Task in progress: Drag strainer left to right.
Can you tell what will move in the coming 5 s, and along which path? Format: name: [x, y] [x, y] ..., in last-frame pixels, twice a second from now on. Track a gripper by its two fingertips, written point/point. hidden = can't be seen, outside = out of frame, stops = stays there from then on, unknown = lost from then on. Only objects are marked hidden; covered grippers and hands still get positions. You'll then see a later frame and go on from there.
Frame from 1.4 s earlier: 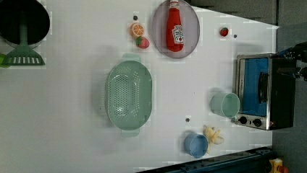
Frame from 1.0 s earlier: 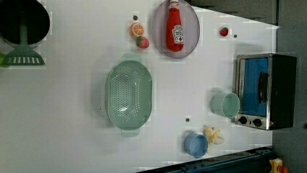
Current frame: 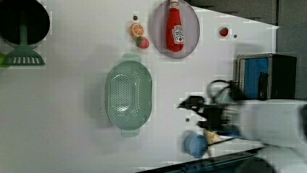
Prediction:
green oval strainer: [129, 95] [129, 95] [129, 95] [130, 95] [132, 95] [141, 96] [154, 96] [169, 94] [179, 92] [192, 90] [204, 91]
black robot gripper: [178, 107]/[197, 124] [140, 102]/[153, 125] [134, 96]/[143, 120] [132, 91]/[137, 114] [136, 87]/[140, 110] [145, 84]/[148, 107] [158, 84]/[160, 106] [173, 82]/[175, 103] [184, 80]/[186, 101] [196, 80]/[198, 99] [207, 80]/[209, 99]

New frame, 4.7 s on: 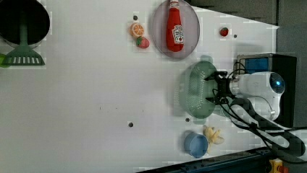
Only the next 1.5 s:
green oval strainer: [200, 89] [207, 92] stops
black robot gripper: [204, 79]/[206, 98] [209, 81]/[211, 100] [209, 82]/[212, 100] [211, 83]/[219, 100]

